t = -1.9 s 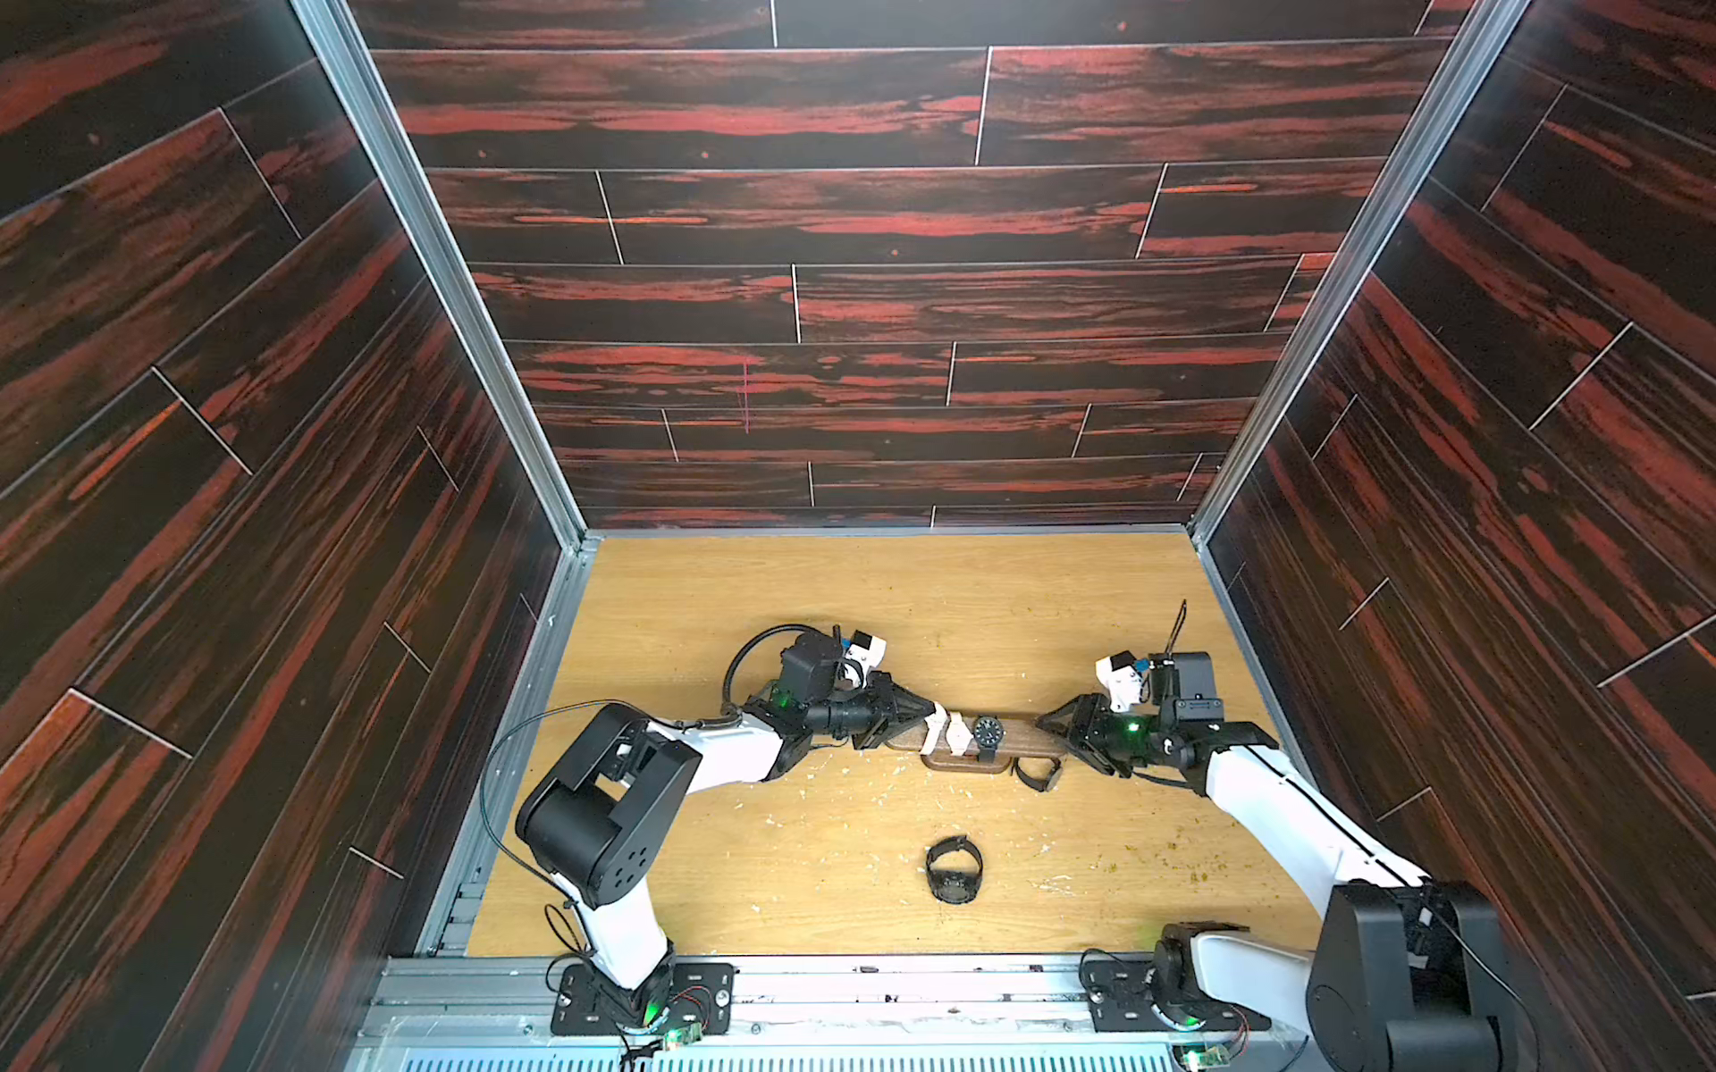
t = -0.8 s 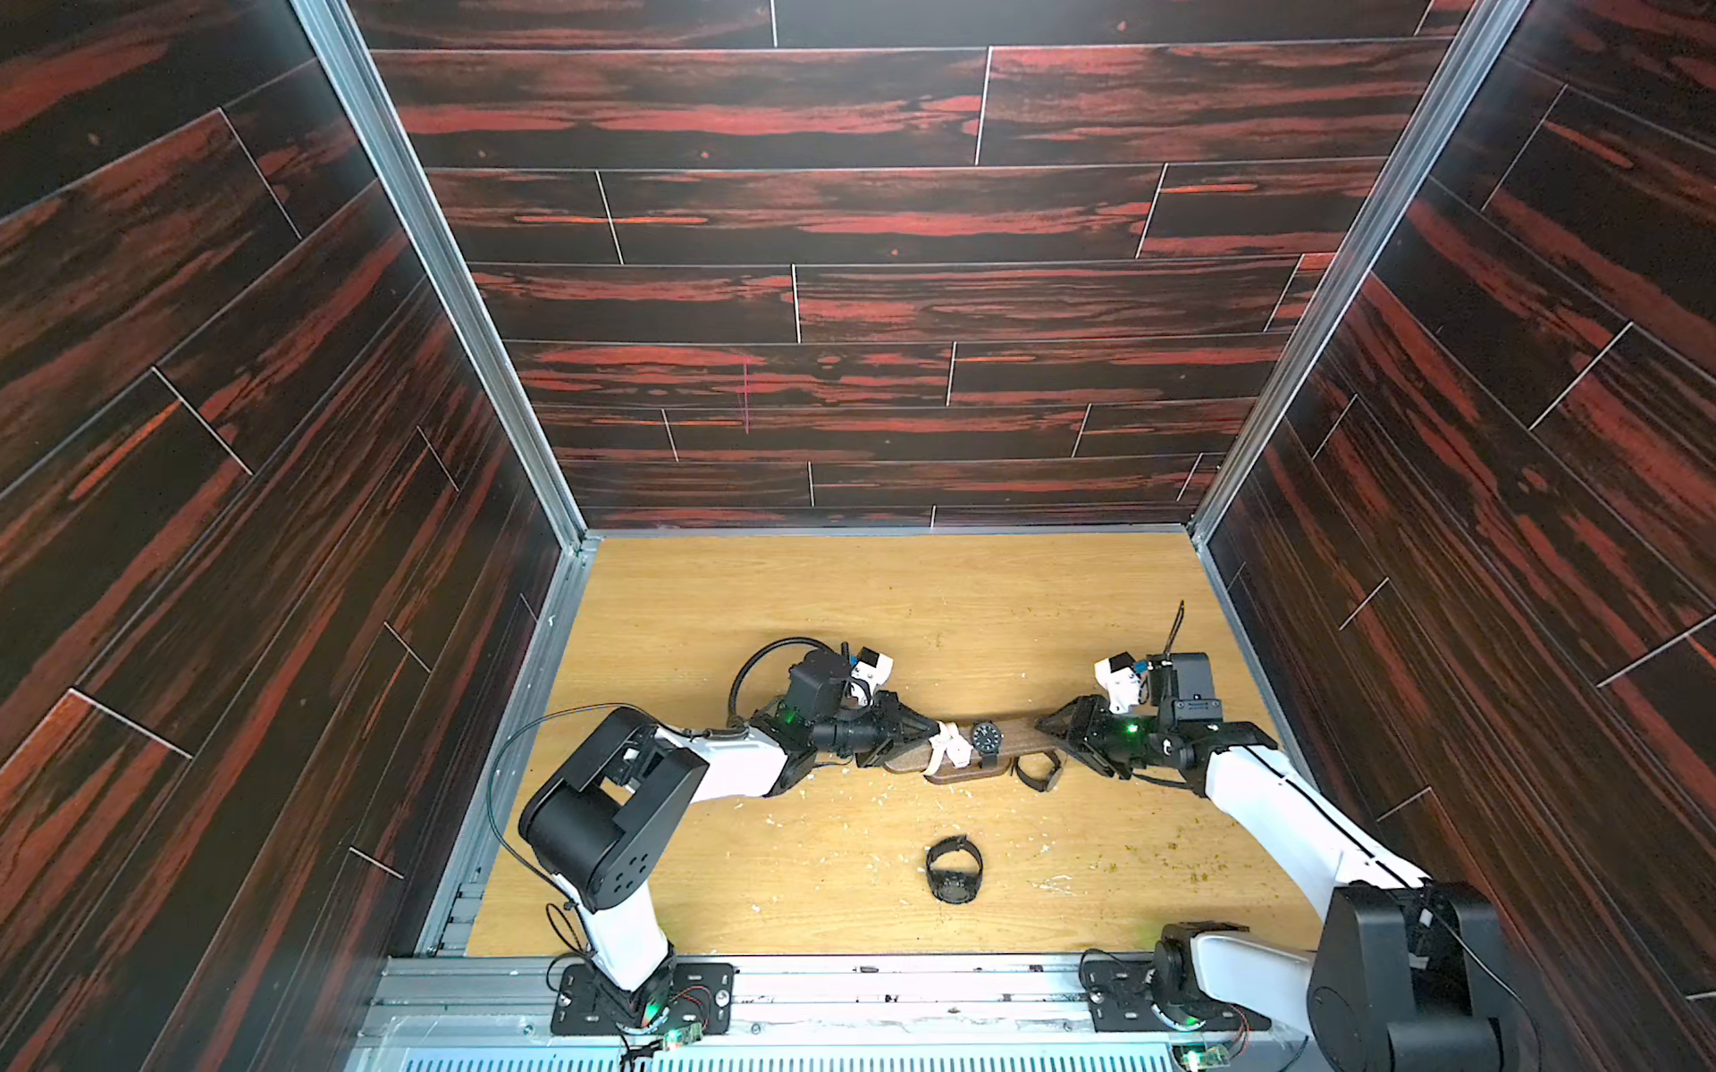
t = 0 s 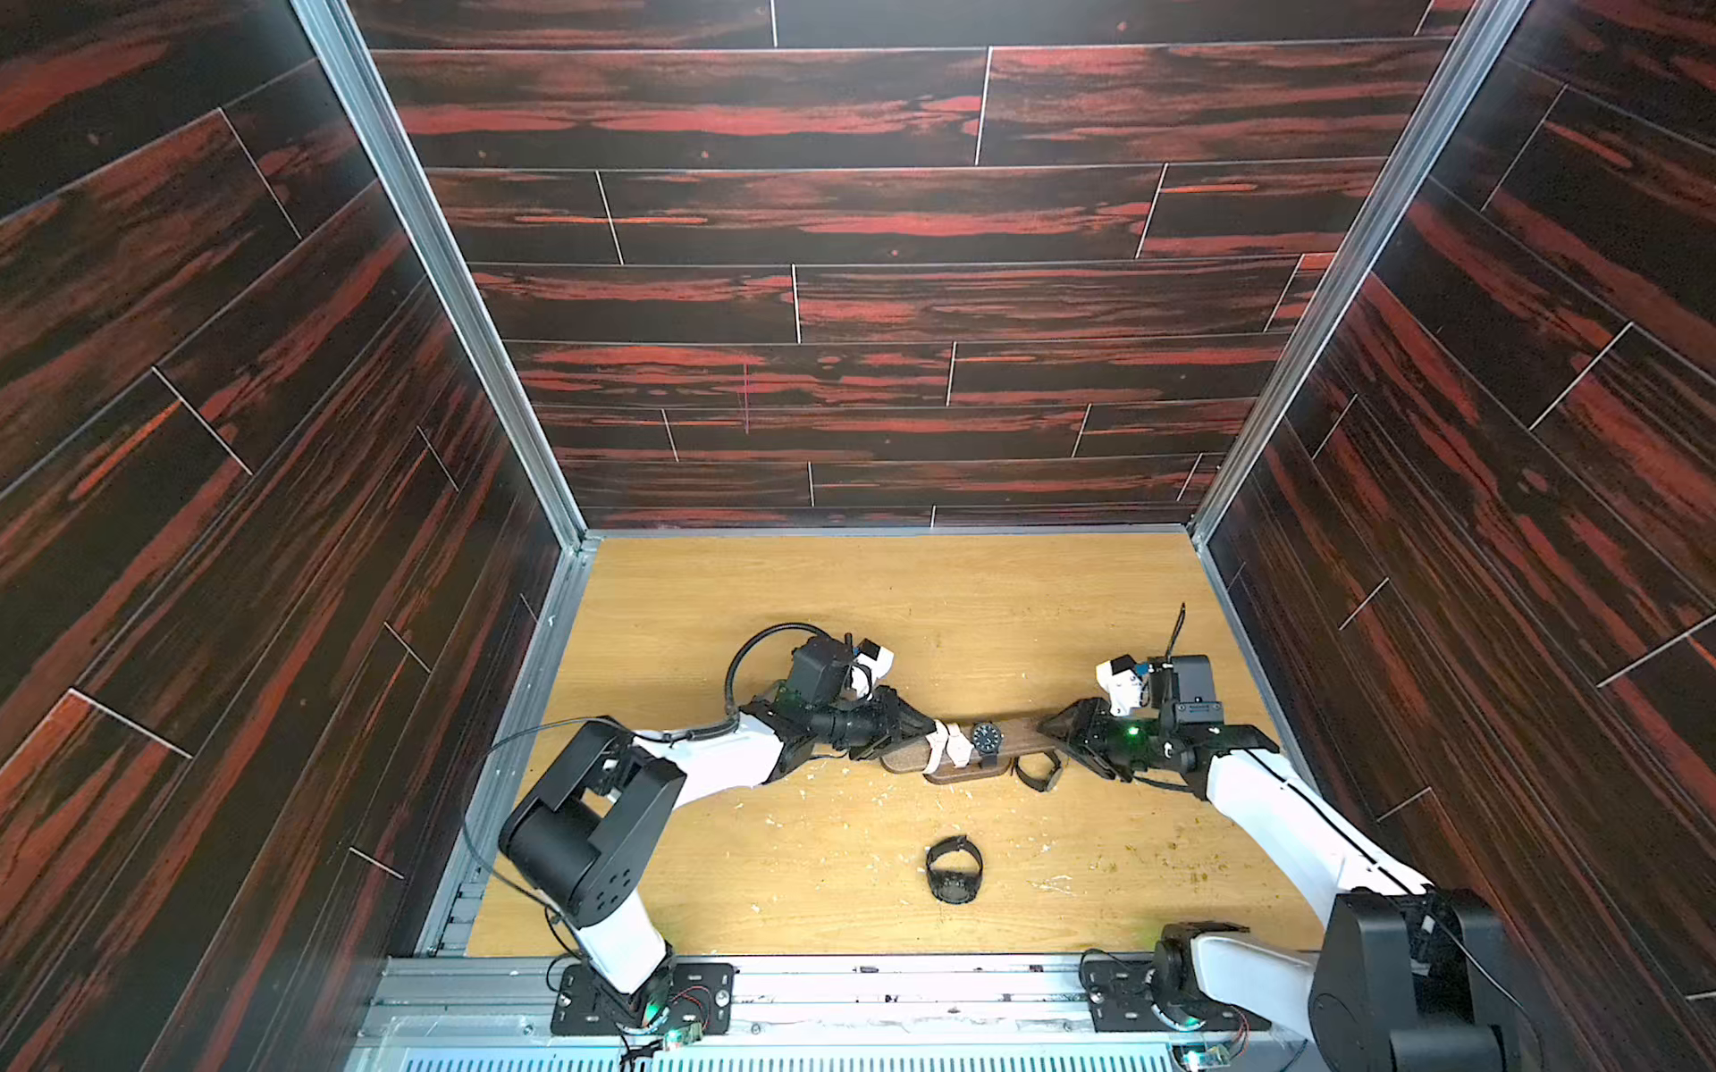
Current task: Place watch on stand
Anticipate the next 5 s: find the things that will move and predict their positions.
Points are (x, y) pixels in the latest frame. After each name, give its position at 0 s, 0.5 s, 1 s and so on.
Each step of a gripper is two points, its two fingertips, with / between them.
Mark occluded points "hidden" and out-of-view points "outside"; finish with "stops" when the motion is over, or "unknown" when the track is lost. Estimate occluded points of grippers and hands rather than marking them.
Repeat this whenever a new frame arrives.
robot's left gripper: (929, 730)/(934, 726) (915, 732)/(921, 729) (920, 792)/(926, 789) (904, 760)/(909, 758) (896, 721)/(902, 718) (918, 703)/(926, 702) (928, 706)/(936, 705) (938, 723)/(945, 723) (941, 738)/(948, 737) (926, 736)/(934, 735) (895, 765)/(895, 765)
robot's right gripper: (1038, 728)/(1056, 743) (1038, 728)/(1056, 743) (1039, 717)/(1057, 732) (1039, 719)/(1058, 734) (1039, 718)/(1058, 733) (1039, 716)/(1057, 731) (1038, 720)/(1057, 734) (1038, 721)/(1057, 735) (1038, 724)/(1057, 739) (1030, 731)/(1051, 744) (985, 715)/(985, 715)

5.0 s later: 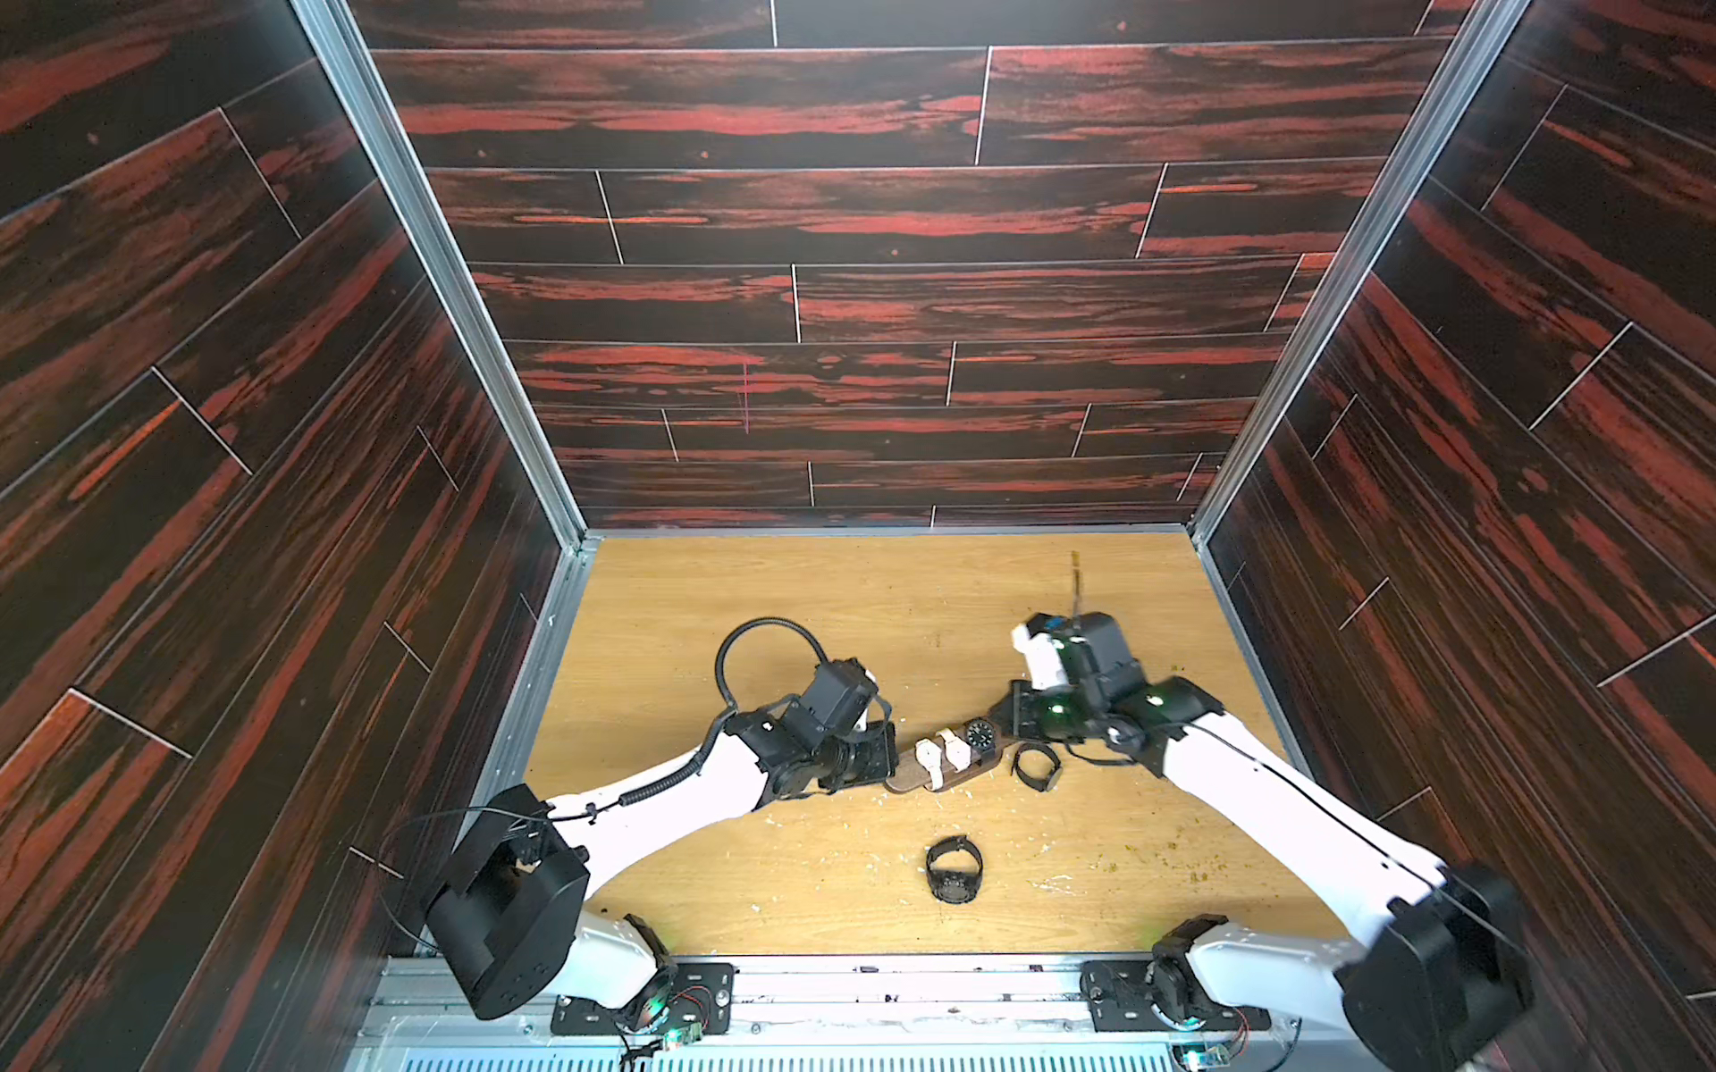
robot's left gripper: (897, 761)/(897, 761) (898, 776)/(898, 776) (900, 776)/(900, 776) (903, 773)/(903, 773) (909, 755)/(910, 755) (924, 810)/(924, 810) (925, 794)/(925, 794) (903, 771)/(904, 771) (878, 732)/(883, 731) (865, 750)/(869, 750) (855, 774)/(861, 773)
robot's right gripper: (991, 715)/(992, 715) (933, 726)/(933, 726) (928, 751)/(929, 751) (949, 777)/(949, 777) (986, 736)/(986, 736) (1002, 680)/(1003, 680) (1010, 698)/(1010, 698) (1026, 718)/(1027, 718) (989, 769)/(1007, 766) (951, 851)/(973, 842) (933, 880)/(956, 867)

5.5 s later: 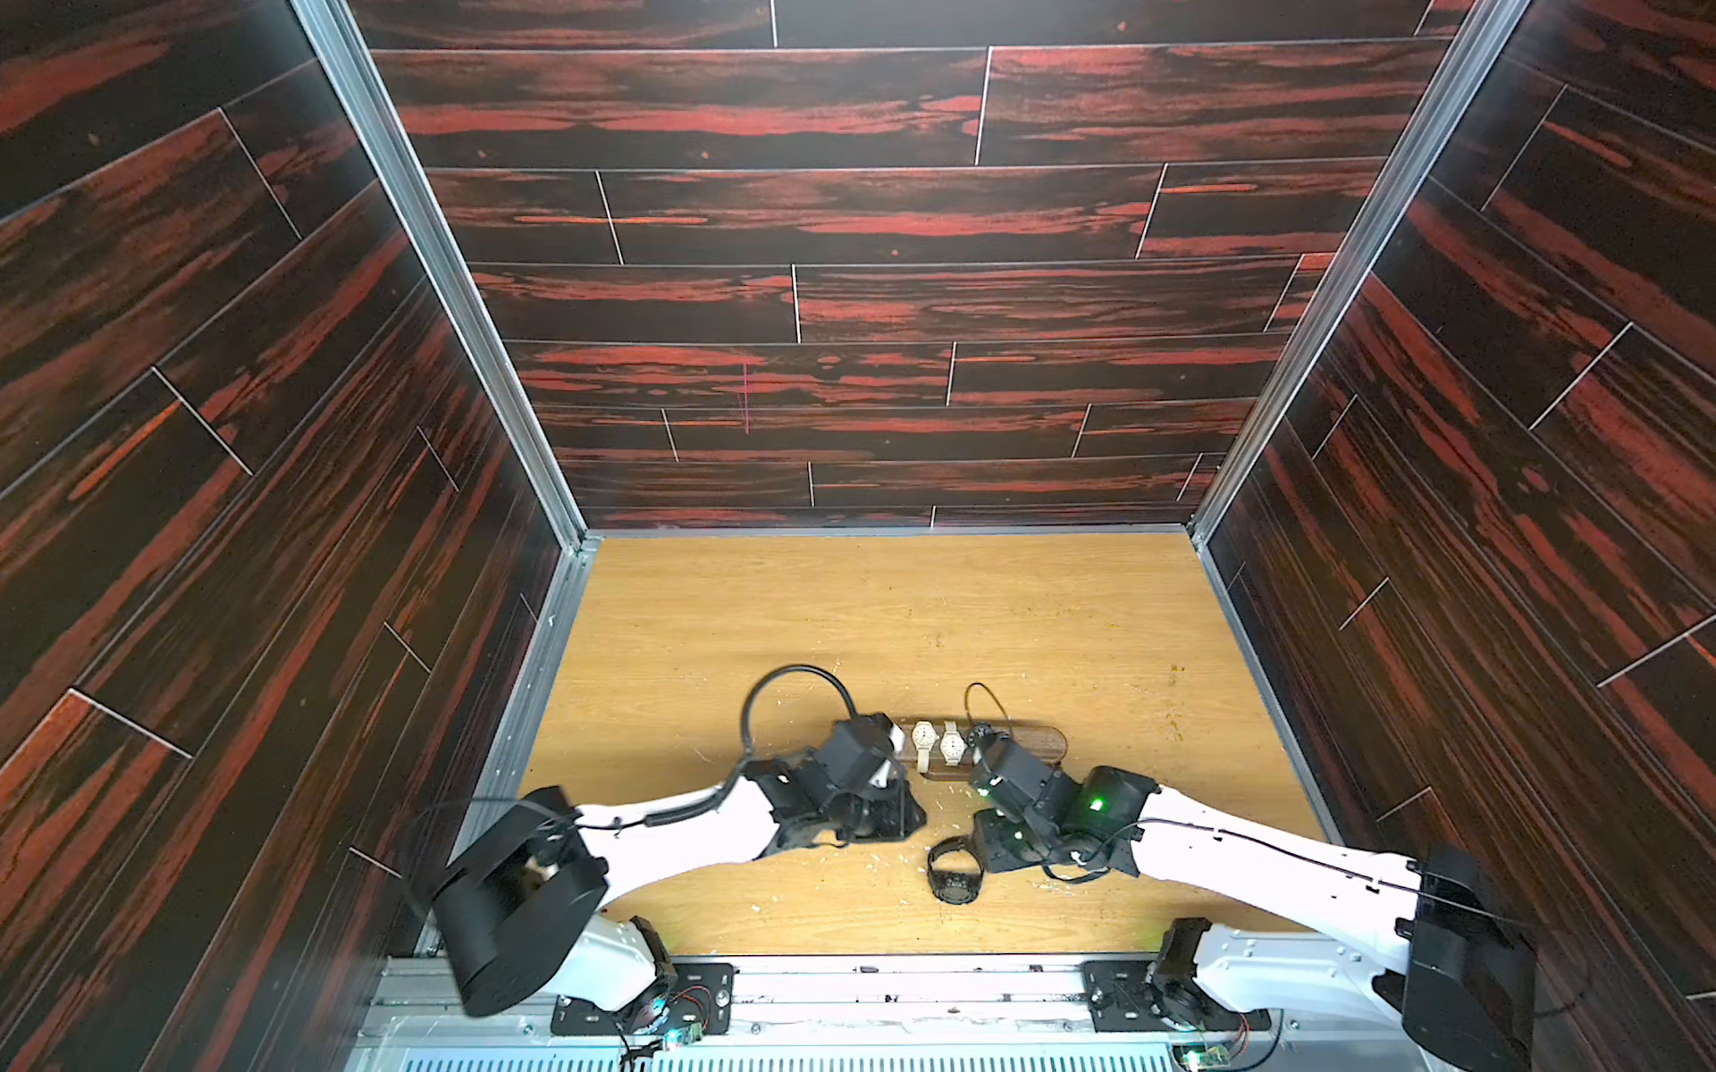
chunky black watch: (955, 871) (955, 871) (956, 872) (962, 871) (970, 860) (965, 853) (943, 825) (900, 785) (874, 765) (861, 758) (863, 752)
robot's left gripper: (915, 820)/(924, 820) (943, 839)/(955, 839) (917, 851)/(931, 850) (932, 860)/(946, 859) (949, 864)/(952, 864) (932, 859)/(937, 859) (910, 822)/(915, 823) (855, 764)/(860, 765) (833, 750)/(837, 751) stops
robot's right gripper: (974, 846)/(1000, 841) (983, 849)/(1009, 845) (989, 859)/(1015, 854) (993, 854)/(1019, 848) (986, 851)/(1011, 846) (986, 851)/(1009, 846) (982, 842)/(1005, 837) (948, 769)/(971, 765) (894, 721)/(916, 715) (872, 737)/(894, 729) (870, 732)/(875, 731)

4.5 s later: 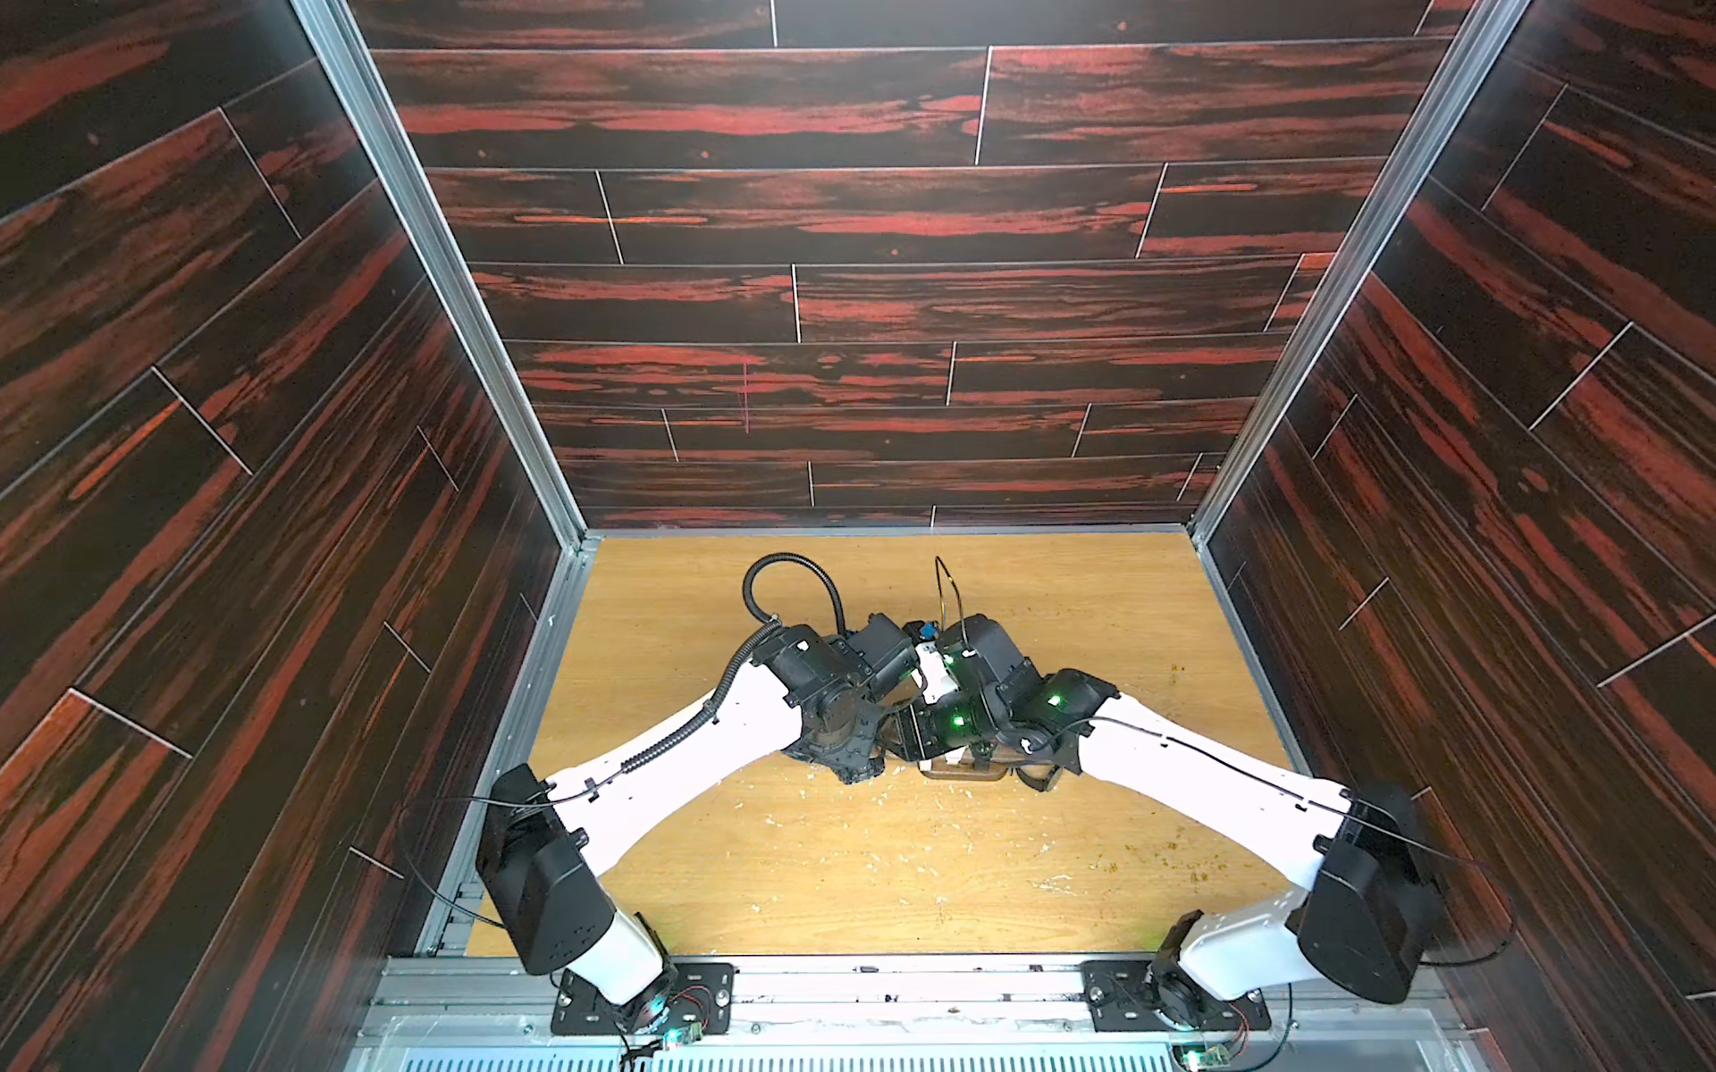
chunky black watch: (861, 758) (863, 752) (861, 742) (870, 715) (901, 698) (932, 681) (957, 666) (959, 661) (966, 656) (968, 650) (968, 641)
robot's left gripper: (827, 748)/(831, 749) (837, 741)/(841, 742) (833, 721)/(847, 724) (829, 700)/(850, 699) (885, 664)/(902, 663) (923, 647)/(937, 644) (951, 642)/(961, 638) (962, 635)/(962, 635) (973, 632)/(973, 632) (975, 626)/(975, 626) (977, 613)/(977, 613)
robot's right gripper: (872, 737)/(894, 729) (870, 732)/(875, 731) (864, 726)/(865, 726) (866, 714)/(866, 714) (888, 693)/(888, 693) (935, 667)/(935, 667) (940, 659)/(940, 660) (938, 653)/(939, 654) (940, 651)/(946, 660) (965, 645)/(974, 651) (985, 672)/(996, 674)

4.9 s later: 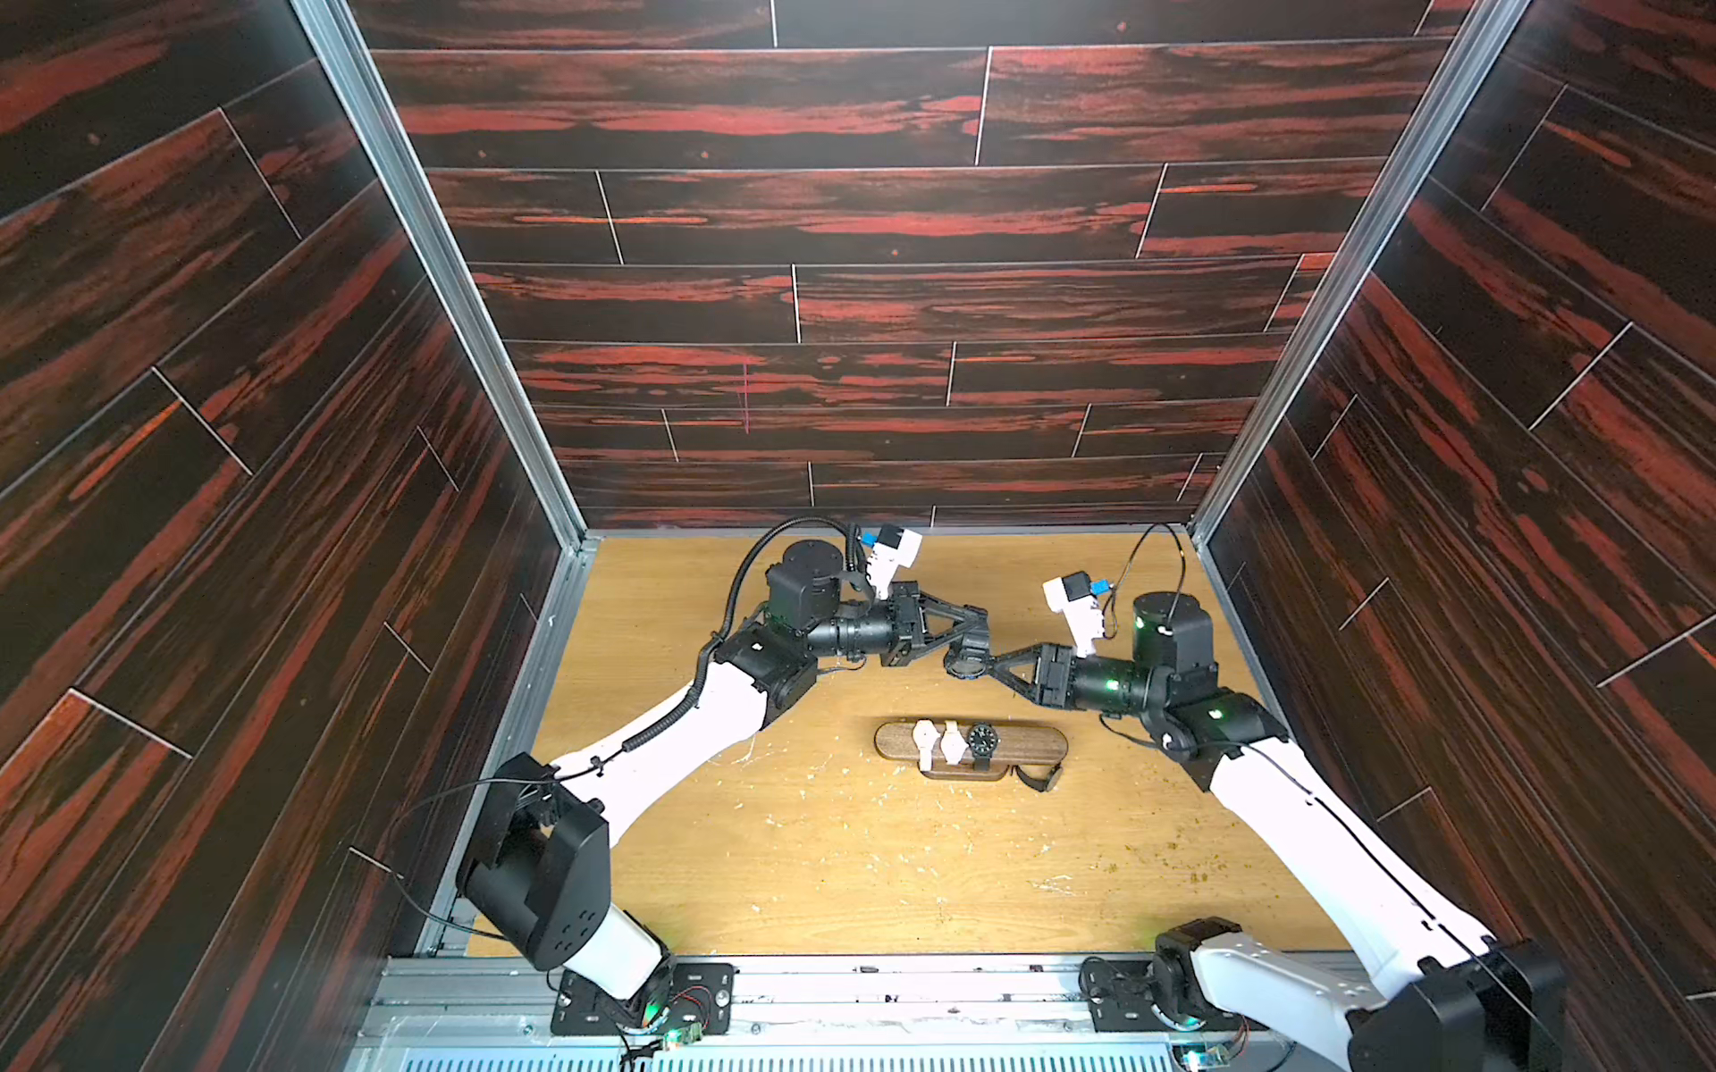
chunky black watch: (968, 643) (969, 634) (971, 627) (972, 624) (974, 620) (975, 616) (974, 617) (976, 618) (976, 616) (985, 616) (1030, 633)
robot's left gripper: (975, 619)/(976, 619) (976, 608)/(976, 607) (977, 605)/(977, 605) (977, 604)/(977, 604) (982, 596)/(982, 595) (986, 592)/(987, 592) (979, 586)/(979, 586) (985, 587)/(985, 586) (982, 581)/(982, 581) (980, 588)/(984, 579) (951, 629)/(959, 620)
robot's right gripper: (984, 665)/(995, 667) (989, 686)/(998, 683) (990, 670)/(998, 666) (989, 644)/(996, 640) (984, 638)/(990, 634) (982, 637)/(987, 634) (979, 637)/(981, 635) (974, 636)/(977, 634) (974, 632)/(974, 631) (977, 629)/(977, 629) (1027, 638)/(1028, 639)

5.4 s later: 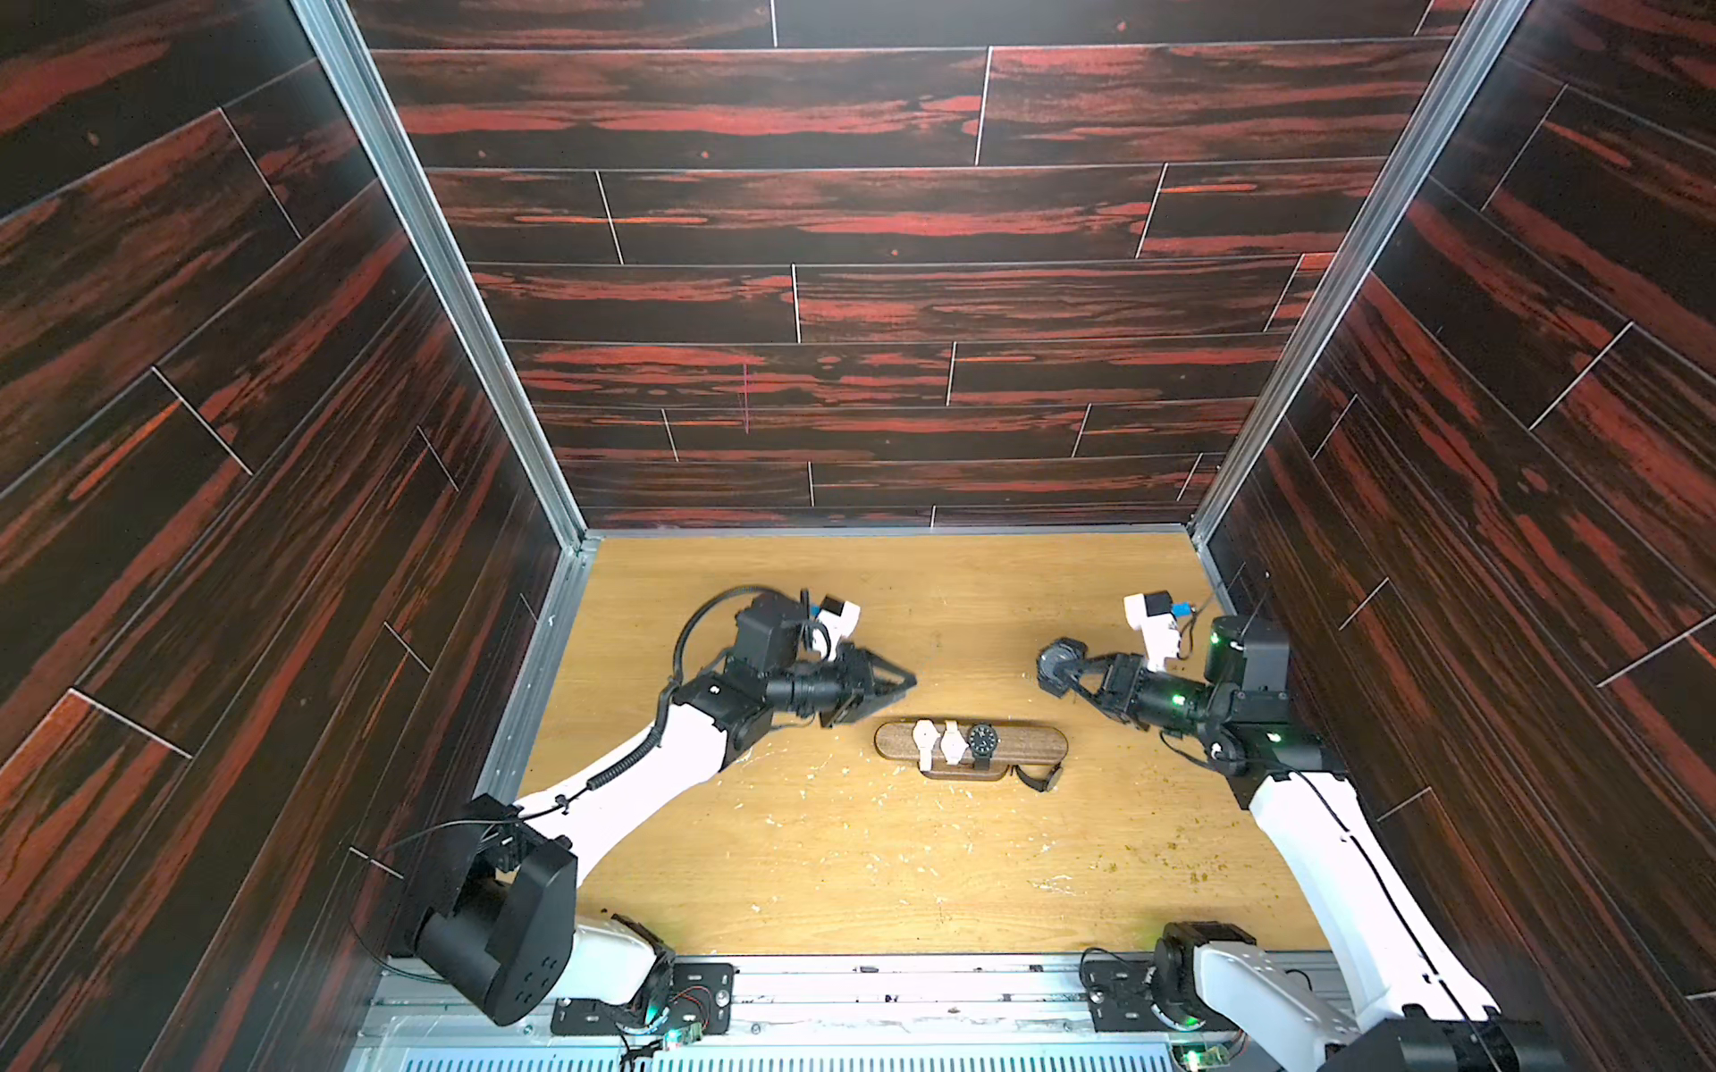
chunky black watch: (1062, 667) (1060, 692) (1058, 717) (1052, 738) (1028, 744) (1005, 745) stops
robot's left gripper: (905, 690)/(915, 680) (884, 740)/(894, 729) (884, 743)/(893, 731) (882, 746)/(891, 732) (882, 744)/(890, 730) (867, 751)/(876, 738) (865, 746)/(875, 733) (865, 744)/(875, 731) (858, 733)/(867, 721) stops
robot's right gripper: (1056, 668)/(1060, 672) (1069, 723)/(1075, 728) (1056, 731)/(1061, 736) (1049, 740)/(1054, 746) (1020, 750)/(1025, 755) (1001, 746)/(1006, 751) (996, 745)/(1000, 749) (1004, 744)/(1015, 753) (1025, 748)/(1042, 757) (1031, 733)/(1032, 733) (960, 715)/(960, 715)

